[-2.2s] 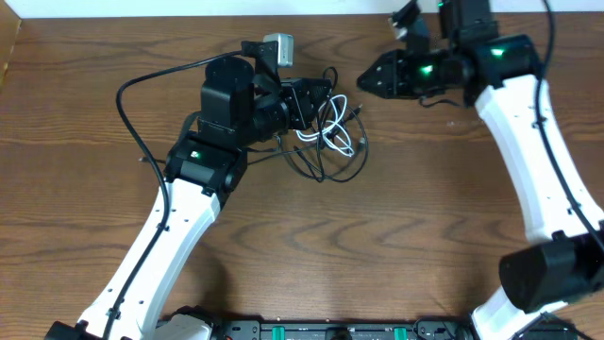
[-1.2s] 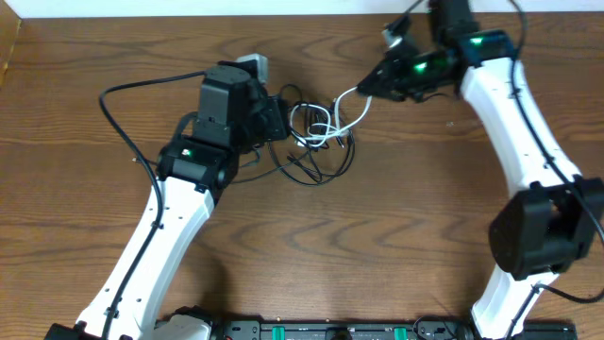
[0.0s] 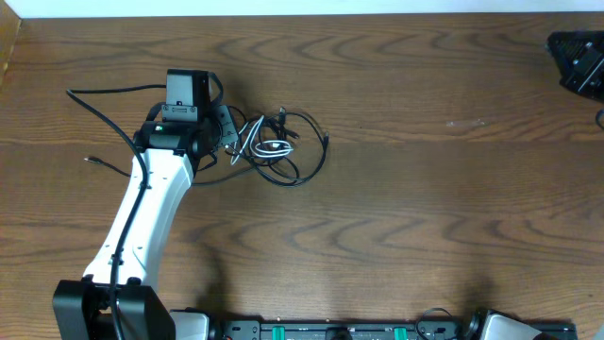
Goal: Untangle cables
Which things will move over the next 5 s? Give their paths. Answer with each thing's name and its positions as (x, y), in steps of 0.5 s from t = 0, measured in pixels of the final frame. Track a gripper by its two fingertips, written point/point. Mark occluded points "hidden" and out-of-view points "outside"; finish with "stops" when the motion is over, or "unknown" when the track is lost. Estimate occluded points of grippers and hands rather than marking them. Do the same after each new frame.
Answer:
white cable: (262, 143) (273, 125) (288, 109) (292, 119) (288, 126) (300, 117) (319, 100) (326, 100) (330, 103) (287, 153) (295, 142)
black cable: (270, 154) (275, 138) (283, 122) (288, 127) (287, 129) (291, 125) (297, 117) (299, 116) (301, 116) (282, 133) (283, 127)
robot's left gripper: (219, 126)/(221, 125) (260, 82)/(262, 82) (281, 56)/(282, 56) (286, 61)/(286, 60) (287, 63)/(287, 63) (286, 63)/(287, 63) (273, 92)/(274, 91) (244, 124)/(246, 123) (232, 130)/(234, 129) (226, 133)/(228, 133) (264, 94)/(266, 94)
robot's right gripper: (550, 37)/(550, 37) (462, 49)/(480, 53) (380, 63)/(400, 64) (305, 79)/(322, 77) (277, 89)/(293, 87) (276, 111)/(286, 112) (310, 93)/(310, 93) (378, 61)/(378, 61) (398, 37)/(398, 37) (398, 59)/(401, 61) (350, 80)/(366, 80)

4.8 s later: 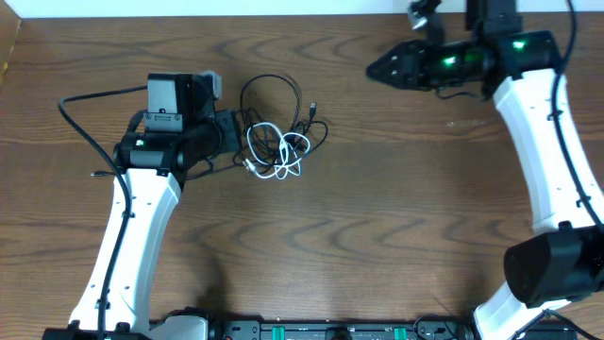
white cable: (277, 153) (316, 128) (315, 126) (315, 124) (316, 121) (323, 112) (293, 134) (272, 143) (279, 121) (284, 118) (276, 120)
black cable: (271, 133) (297, 119) (296, 116) (294, 113) (293, 111) (295, 113) (272, 128) (260, 127) (268, 104) (271, 99) (265, 103)
robot's left gripper: (237, 126)/(238, 126) (281, 79)/(282, 80) (283, 55)/(284, 55) (285, 54)/(285, 53) (286, 48)/(286, 47) (268, 48)/(268, 47) (232, 93)/(233, 92) (227, 97)/(228, 96) (244, 51)/(245, 50) (246, 33)/(247, 32) (235, 28)/(235, 27)
robot's right gripper: (368, 71)/(380, 73) (342, 82)/(359, 81) (309, 100)/(325, 95) (284, 98)/(298, 91) (273, 102)/(282, 98) (288, 94)/(288, 94) (385, 48)/(385, 48) (406, 56)/(408, 55) (344, 87)/(357, 85) (323, 93)/(340, 94) (321, 105)/(339, 102)

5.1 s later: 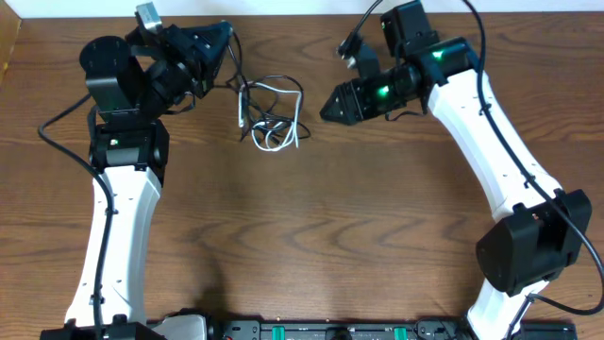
white cable: (272, 119) (273, 119) (277, 118) (278, 116) (273, 112) (262, 107) (267, 105) (272, 104) (323, 100) (343, 129) (399, 129)
black cable: (262, 104) (254, 109) (257, 110) (256, 110) (252, 107) (242, 103) (246, 104) (250, 104) (282, 113) (298, 145) (386, 150)
robot's left gripper: (228, 26)/(228, 24) (224, 24)/(223, 22) (226, 25)/(225, 23) (226, 25)/(225, 23) (226, 24)/(225, 22) (225, 21)/(224, 19) (225, 21)/(224, 19) (227, 22)/(226, 20) (234, 74)/(234, 72) (206, 127)/(215, 111) (210, 110)/(234, 86)
robot's right gripper: (321, 116)/(336, 111) (295, 135)/(309, 125) (307, 134)/(321, 124) (312, 127)/(327, 118) (304, 131)/(319, 121) (291, 125)/(303, 116) (286, 121)/(292, 117) (290, 114)/(290, 114) (355, 93)/(355, 93) (383, 75)/(383, 75) (396, 48)/(396, 48)

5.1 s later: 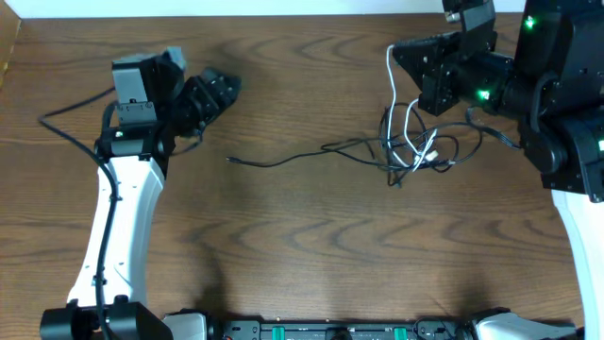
white cable: (407, 128) (379, 129) (380, 130) (379, 122) (361, 91) (338, 88) (319, 113) (300, 137) (280, 131) (311, 91) (300, 66)
black cable: (398, 151) (374, 157) (374, 157) (372, 146) (338, 108) (307, 106) (295, 137) (282, 168) (269, 163) (295, 115) (291, 124)
robot's left gripper: (219, 98)/(242, 78) (311, 96)/(333, 96) (357, 97)/(380, 102) (365, 90)/(379, 90) (327, 59)/(332, 59) (311, 42)/(312, 42) (279, 84)/(280, 84) (250, 117)/(252, 116) (248, 106)/(250, 105) (276, 73)/(277, 72) (279, 56)/(280, 55)
robot's right gripper: (395, 50)/(395, 50) (390, 54)/(390, 54) (390, 57)/(390, 57) (390, 61)/(390, 61) (392, 70)/(392, 70) (379, 90)/(379, 90) (375, 81)/(375, 81) (437, 19)/(437, 19) (442, 44)/(442, 44) (373, 76)/(374, 76) (319, 86)/(330, 84)

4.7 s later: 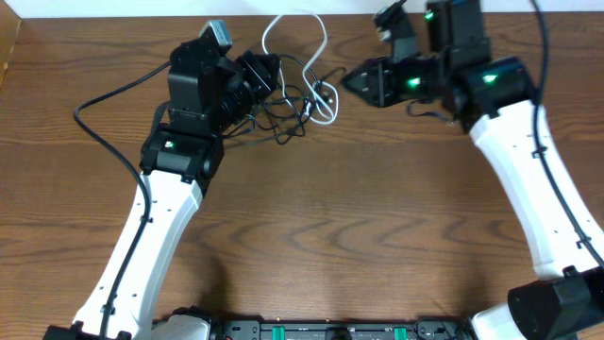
white cable: (306, 72) (295, 62) (277, 74) (277, 88) (269, 86) (261, 80) (257, 85) (252, 95) (252, 73) (243, 87) (234, 82)
black cable: (288, 108) (293, 135) (315, 136) (306, 140) (302, 142) (300, 144) (300, 144) (300, 144) (300, 144) (311, 150) (313, 152)
robot's left gripper: (276, 59)/(277, 58) (281, 55)/(282, 54) (290, 58)/(290, 57) (296, 59)/(297, 58) (288, 15)/(289, 15) (254, 7)/(254, 6) (255, 31)/(256, 30) (249, 54)/(250, 54) outside outside outside
robot's right gripper: (344, 81)/(353, 78) (315, 87)/(327, 86) (296, 84)/(311, 84) (289, 97)/(302, 97) (294, 123)/(304, 123) (299, 123)/(310, 124) (301, 130)/(312, 130) (302, 132)/(313, 133) (325, 117)/(334, 119) (323, 99)/(335, 99) (286, 100)/(302, 94)

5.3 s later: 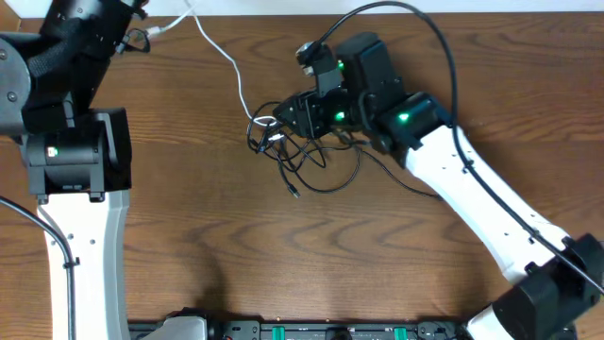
white cable: (228, 74) (226, 74) (221, 73) (225, 74) (239, 84) (248, 98) (255, 98) (266, 92) (263, 89) (253, 87) (246, 85)
black cable: (311, 152) (303, 153) (297, 154) (300, 153) (326, 157) (350, 163) (340, 160) (341, 157) (338, 156) (334, 156) (331, 156)
robot's left gripper: outside outside outside outside outside outside outside outside outside outside (223, 0)/outside
robot's right gripper: (275, 112)/(291, 105) (270, 124)/(282, 116) (256, 134)/(266, 127) (255, 129)/(255, 129) (310, 88)/(310, 88) (381, 55)/(381, 55) (392, 54)/(393, 54) (317, 90)/(335, 84) (297, 105)/(316, 97) (285, 129)/(298, 123) (284, 134)/(297, 128)

